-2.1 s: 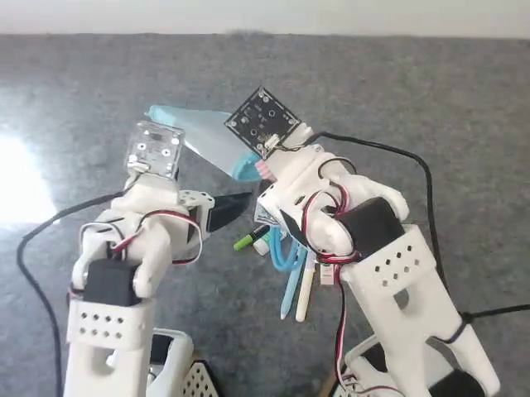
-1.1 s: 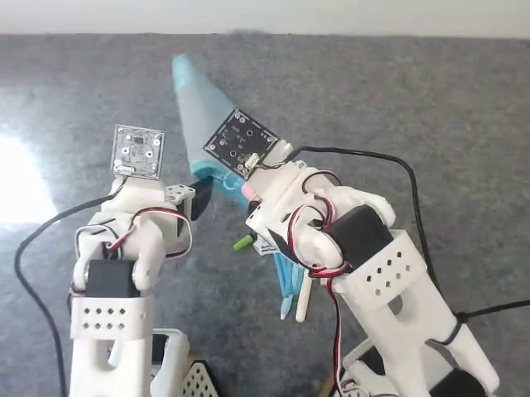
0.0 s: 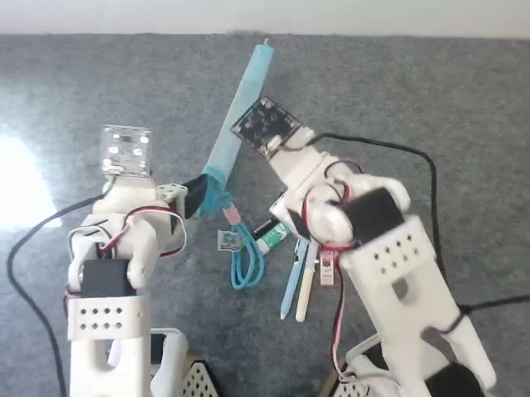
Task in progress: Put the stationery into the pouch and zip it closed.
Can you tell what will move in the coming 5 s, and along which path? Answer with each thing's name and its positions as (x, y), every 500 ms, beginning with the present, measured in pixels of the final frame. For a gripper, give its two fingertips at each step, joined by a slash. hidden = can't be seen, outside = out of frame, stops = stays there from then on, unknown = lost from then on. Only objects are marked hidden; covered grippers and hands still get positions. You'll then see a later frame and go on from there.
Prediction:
blue-trimmed mesh zipper pouch: (237, 128) (214, 132) (191, 136) (168, 141) (168, 141) (168, 141) (168, 141) (181, 142) (203, 145) (215, 147) (220, 149)
left gripper: (156, 189)/(207, 174) (123, 198)/(171, 178) (91, 208)/(134, 183) (58, 218)/(98, 187) (31, 258)/(55, 237) outside outside outside (84, 240)/(145, 232) (91, 238)/(153, 232) (102, 234)/(167, 232)
right gripper: (290, 198)/(275, 211) (261, 185)/(247, 198) (232, 172)/(219, 184) (203, 159)/(190, 171) (175, 191)/(162, 205) (157, 212)/(146, 225) (150, 222)/(141, 231) (192, 219)/(184, 228) (266, 208)/(258, 217) (305, 205)/(295, 214) (320, 207)/(309, 218)

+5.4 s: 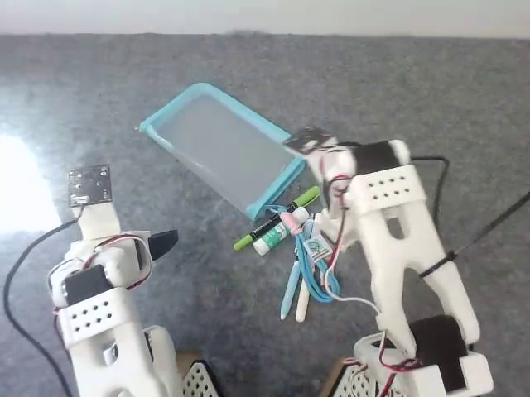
blue-trimmed mesh zipper pouch: (224, 150) (224, 150) (224, 150) (224, 150) (224, 150) (224, 150) (224, 150) (228, 136) (229, 130) (226, 140) (224, 145)
left gripper: (110, 232)/(178, 232) (110, 232)/(178, 232) (110, 232)/(178, 232) (89, 239)/(155, 234) (89, 239)/(155, 234) (90, 238)/(156, 234) (93, 237)/(159, 233) (114, 204)/(188, 205) (176, 186)/(259, 192) (164, 185)/(241, 180) (163, 186)/(234, 180)
right gripper: (333, 208)/(320, 220) (320, 224)/(306, 237) (279, 213)/(264, 227) (264, 219)/(251, 232) (273, 213)/(261, 225) (278, 209)/(268, 220) (283, 204)/(275, 212) (284, 176)/(277, 182) (282, 163)/(275, 170) (268, 168)/(260, 174) (260, 173)/(252, 181)

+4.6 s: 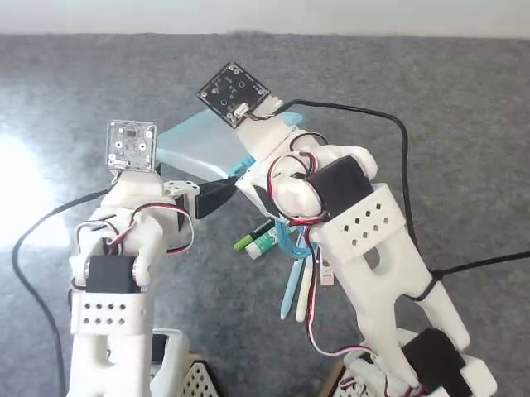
blue-trimmed mesh zipper pouch: (225, 141) (224, 146) (218, 155) (214, 172) (214, 172) (214, 172) (214, 172) (218, 163) (223, 150) stops
green and white glue stick: (274, 237) (274, 237) (274, 237) (274, 237) (275, 236) (276, 236) (276, 236) (282, 231) (288, 224) stops
left gripper: (161, 184)/(238, 178) (163, 186)/(234, 180) (161, 186)/(223, 173) (130, 202)/(179, 189) (68, 237)/(111, 225) (31, 265)/(58, 249) (31, 266)/(59, 250) (56, 253)/(100, 247) (112, 223)/(182, 232) (161, 201)/(236, 209) (172, 196)/(244, 200)
right gripper: (265, 169)/(258, 175) (258, 175)/(251, 182) (271, 191)/(259, 202) (271, 226)/(257, 241) (256, 261)/(247, 277) (256, 265)/(248, 281) (259, 260)/(254, 271) (267, 225)/(261, 233) (272, 180)/(266, 187) (266, 176)/(259, 184) (258, 175)/(252, 183)

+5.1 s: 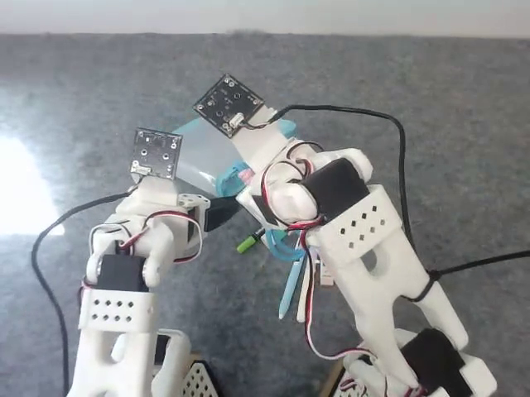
blue-trimmed mesh zipper pouch: (219, 151) (220, 153) (220, 155) (220, 152) (216, 146) (219, 143) (231, 145) (228, 142) (255, 147) (249, 150) (243, 152)
left gripper: (172, 195)/(243, 198) (160, 195)/(234, 200) (148, 195)/(225, 201) (168, 198)/(237, 207) (177, 193)/(216, 193) (183, 190)/(199, 186) (184, 190)/(190, 186) (169, 190)/(175, 186) (169, 192)/(189, 189) (171, 192)/(202, 189) (174, 193)/(215, 189)
right gripper: (257, 175)/(250, 183) (256, 179)/(250, 187) (256, 183)/(249, 190) (256, 183)/(249, 191) (255, 185)/(248, 192) (261, 185)/(255, 193) (279, 184)/(272, 192) (311, 167)/(305, 175) (321, 165)/(316, 173) (310, 168)/(304, 176) (299, 172)/(292, 180)

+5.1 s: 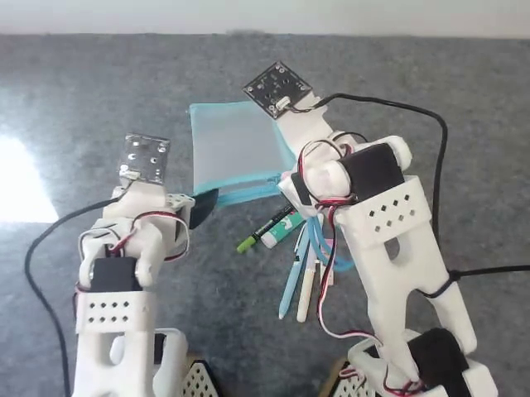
blue-trimmed mesh zipper pouch: (242, 153) (241, 153) (241, 153) (239, 156) (233, 158) (232, 160) (230, 163) (231, 159) (235, 149) (240, 140) (250, 149)
green and black marker: (278, 219) (278, 219) (278, 219) (278, 219) (278, 219) (278, 219) (278, 219) (281, 216) (287, 211) (293, 205) (293, 205)
left gripper: (175, 193)/(219, 189) (177, 194)/(206, 189) (184, 193)/(197, 188) (179, 193)/(186, 191) (160, 193)/(167, 191) (115, 201)/(123, 197) (70, 208)/(78, 204) (62, 205)/(76, 201) (95, 191)/(121, 187) (127, 177)/(166, 175) (152, 178)/(190, 175)
right gripper: (296, 173)/(289, 181) (297, 171)/(291, 179) (298, 171)/(292, 180) (288, 203)/(282, 212) (269, 260)/(262, 268) (260, 258)/(254, 267) (252, 257)/(245, 265) (253, 241)/(247, 249) (266, 207)/(259, 216) (278, 177)/(272, 185) (291, 182)/(285, 191)

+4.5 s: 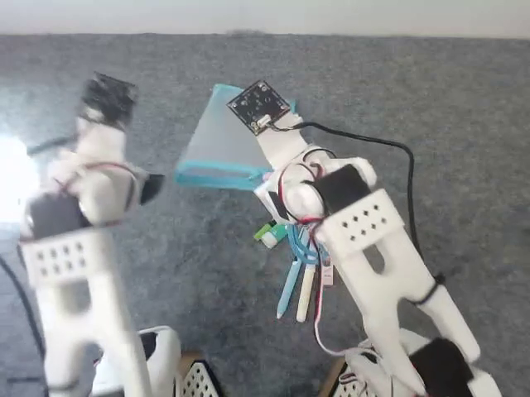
blue-trimmed mesh zipper pouch: (239, 139) (249, 148) (256, 156) (260, 162) (263, 168) (248, 167) (226, 163) (203, 160) (185, 158) stops
pink pencil lead case: (327, 262) (327, 262) hidden hidden hidden hidden (327, 262) (327, 262) (328, 256) (333, 225) (336, 207)
left gripper: (126, 177)/(164, 175) (150, 178)/(189, 175) (168, 181)/(202, 178) (181, 185)/(207, 184) (194, 190)/(212, 191) (185, 195)/(196, 195) (170, 199)/(177, 197) (153, 201)/(160, 199) (139, 202)/(146, 200) stops
right gripper: (277, 176)/(271, 184) (290, 182)/(284, 190) (295, 190)/(288, 199) (294, 201)/(288, 209) (293, 211)/(287, 219) (307, 219)/(298, 228) (320, 228)/(308, 236) (326, 237)/(313, 243) (333, 241)/(318, 245) (340, 221)/(326, 225) (344, 208)/(331, 213)

